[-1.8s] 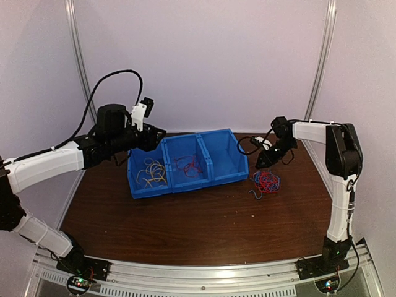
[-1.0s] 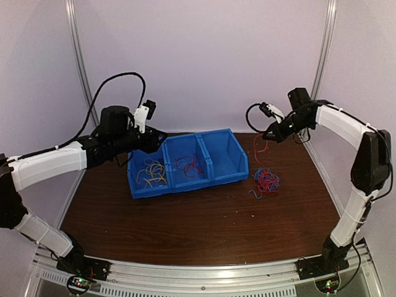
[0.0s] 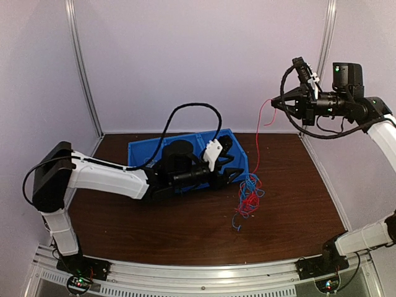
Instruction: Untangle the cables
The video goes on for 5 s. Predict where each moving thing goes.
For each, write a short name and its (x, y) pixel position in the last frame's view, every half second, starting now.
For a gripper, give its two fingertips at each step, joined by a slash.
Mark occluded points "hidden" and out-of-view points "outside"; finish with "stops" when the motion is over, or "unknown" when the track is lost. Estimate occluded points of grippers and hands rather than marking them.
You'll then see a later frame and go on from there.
long red cable: (254, 173) (256, 173) (251, 171) (254, 164) (263, 150) (271, 149) (273, 160) (271, 161) (270, 157) (271, 154) (254, 180)
short red cable: (249, 202) (251, 202) (246, 197) (246, 196) (249, 199) (256, 197) (262, 193) (262, 194) (262, 194) (262, 194) (254, 195)
robot's left gripper: (233, 158)/(242, 170) (250, 176)/(252, 178) (228, 178)/(234, 185) (247, 155)/(255, 162) (249, 187)/(251, 189) (245, 192)/(248, 195) (240, 178)/(247, 187) (259, 150)/(268, 161) (269, 159)/(275, 167) (274, 160)/(274, 160) (251, 171)/(251, 171)
robot's right gripper: (272, 103)/(272, 103) (270, 107)/(270, 107) (268, 112)/(268, 112) (267, 113)/(267, 113) (290, 48)/(290, 48) (309, 29)/(309, 29) (294, 108)/(294, 108) (288, 93)/(288, 93) (287, 83)/(287, 83) (290, 76)/(290, 76) (274, 105)/(275, 100)

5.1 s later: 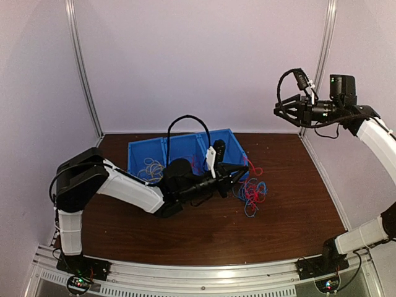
long red cable: (252, 184) (224, 202) (212, 192) (198, 191) (206, 183) (200, 174) (155, 123) (138, 151) (152, 138) (156, 119) (138, 103)
blue cable: (250, 193) (230, 212) (212, 212) (196, 216) (205, 215) (200, 215) (185, 212) (140, 229) (155, 226) (179, 218) (193, 217)
short red cable: (252, 195) (228, 216) (212, 212) (196, 213) (209, 207) (202, 205) (175, 199) (135, 217) (153, 214) (174, 209) (203, 207)
robot's left gripper: (247, 168)/(247, 168) (229, 170)/(229, 170) (216, 150)/(216, 150) (209, 147)/(210, 147) (211, 136)/(212, 136) (204, 121)/(204, 121) (115, 25)/(115, 25) (150, 80)/(150, 80) (160, 48)/(161, 48) (152, 13)/(152, 13) outside
robot's right gripper: (274, 112)/(276, 107) (257, 182)/(258, 175) (232, 200)/(231, 189) (210, 217)/(208, 204) (211, 206)/(211, 190) (210, 200)/(210, 198) (227, 184)/(227, 182) (191, 188)/(191, 174) (164, 200)/(165, 185) (154, 212)/(155, 207) (196, 208)/(198, 203)

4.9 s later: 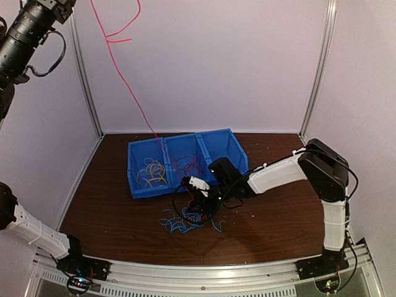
long red cable: (139, 105) (133, 87) (92, 115) (93, 133) (119, 150) (131, 161) (150, 167) (175, 131) (176, 101) (177, 86) (180, 79)
blue cable: (189, 220) (224, 201) (227, 198) (228, 197) (228, 197) (247, 195) (266, 192) stops
short red cable: (198, 209) (240, 191) (241, 190) (241, 190) (241, 190) (262, 188) (282, 186) stops
robot's left gripper: outside outside outside (57, 16)/(57, 16) (103, 99)/(103, 99) (95, 111)/(96, 111) (140, 108)/(140, 108) (162, 50)/(162, 50) (168, 19)/(168, 19) (170, 7)/(170, 7) outside
robot's right gripper: (188, 211)/(190, 206) (227, 195)/(231, 188) (259, 173)/(265, 168) (248, 172)/(252, 161) (224, 195)/(227, 182) (232, 196)/(234, 191) (261, 182)/(264, 173) (257, 182)/(260, 170) (257, 185)/(261, 172) stops

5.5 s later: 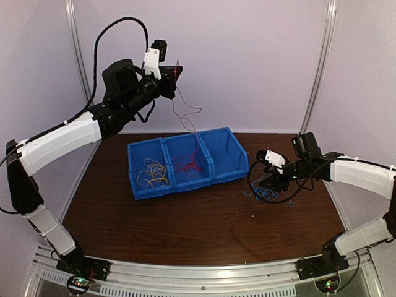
long red cable: (188, 124) (187, 134) (186, 151) (185, 157) (186, 161) (187, 164) stops
robot's left gripper: (181, 68)/(181, 68) (175, 84)/(175, 84) (186, 122)/(186, 122) (173, 134)/(173, 134) (178, 137)/(178, 137) (188, 146)/(188, 146) (184, 149)/(184, 149) (178, 147)/(187, 148) (151, 115)/(175, 115) (92, 59)/(113, 40) (96, 61)/(116, 43)
robot's right gripper: (259, 184)/(264, 172) (259, 186)/(263, 173) (259, 186)/(263, 173) (259, 186)/(264, 173) (259, 187)/(264, 174) (260, 187)/(264, 174) (260, 188)/(264, 175) (260, 188)/(264, 175) (261, 186)/(266, 174) (276, 174)/(282, 168) (282, 179)/(289, 174)

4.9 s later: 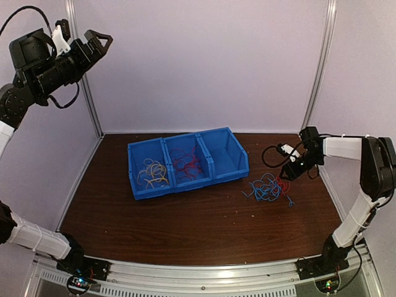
blue cable: (267, 189) (267, 189) (267, 189) (265, 182) (262, 172) (260, 175) stops
short red cable: (282, 186) (282, 186) (281, 185) (277, 172) (272, 154) (264, 165) (260, 172) stops
robot's left gripper: (93, 58)/(112, 39) (102, 59)/(121, 42) (119, 63)/(138, 48) (134, 78)/(154, 71) (170, 117)/(184, 120) (214, 140)/(227, 149) (211, 123)/(227, 128) (219, 131)/(235, 136) (216, 134)/(232, 140) (213, 153)/(226, 160) (219, 164)/(230, 169)
robot's right gripper: (281, 177)/(288, 172) (282, 184)/(289, 180) (286, 182)/(287, 181) (289, 166)/(290, 166) (288, 129)/(288, 129) (281, 155)/(287, 146) (287, 45)/(285, 53) (299, 31)/(283, 43) (292, 48)/(285, 56) (278, 157)/(288, 152) (276, 169)/(283, 164)

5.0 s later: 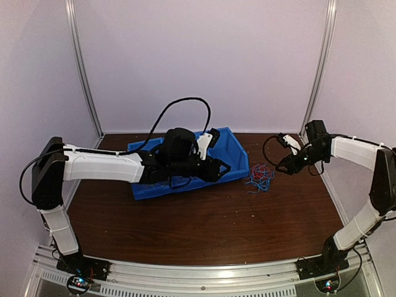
blue cable: (260, 178) (260, 178) (260, 179) (260, 179) (260, 180) (266, 187) (248, 201) (248, 196) (240, 191) (265, 158) (245, 196)
short red cable: (260, 172) (260, 172) (260, 173) (259, 174) (263, 167) (269, 168) (253, 179) (250, 168) (243, 161) (266, 133) (251, 177)
robot's left gripper: (218, 164)/(229, 169) (210, 170)/(221, 175) (203, 168)/(214, 173) (201, 165)/(213, 170) (201, 166)/(213, 171) (219, 169)/(228, 175) (248, 166)/(255, 176) (253, 173)/(253, 173) (242, 168)/(242, 168) (227, 211)/(230, 215) (224, 160)/(232, 170)
robot's right gripper: (277, 169)/(283, 164) (274, 166)/(279, 161) (258, 167)/(262, 161) (252, 172)/(255, 167) (255, 165)/(255, 165) (267, 150)/(267, 150) (247, 160)/(247, 160) (252, 128)/(252, 128) (260, 115)/(260, 115) (272, 82)/(272, 82) (259, 139)/(259, 139)

